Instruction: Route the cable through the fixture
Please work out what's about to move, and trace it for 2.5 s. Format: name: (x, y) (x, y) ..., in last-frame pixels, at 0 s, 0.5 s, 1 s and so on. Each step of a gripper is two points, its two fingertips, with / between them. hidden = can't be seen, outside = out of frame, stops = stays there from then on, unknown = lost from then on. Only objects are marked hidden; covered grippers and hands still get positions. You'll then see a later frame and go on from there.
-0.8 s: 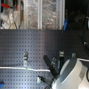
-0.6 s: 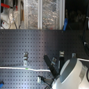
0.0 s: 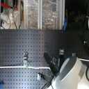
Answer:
white cable: (45, 68) (45, 62) (44, 60) (43, 58) (42, 58) (40, 58)
robot's right gripper: (55, 47)/(56, 46) (56, 39)/(57, 38) (54, 38)/(54, 37) (53, 38)/(53, 38) (50, 38)/(50, 37) (48, 38)/(49, 37)

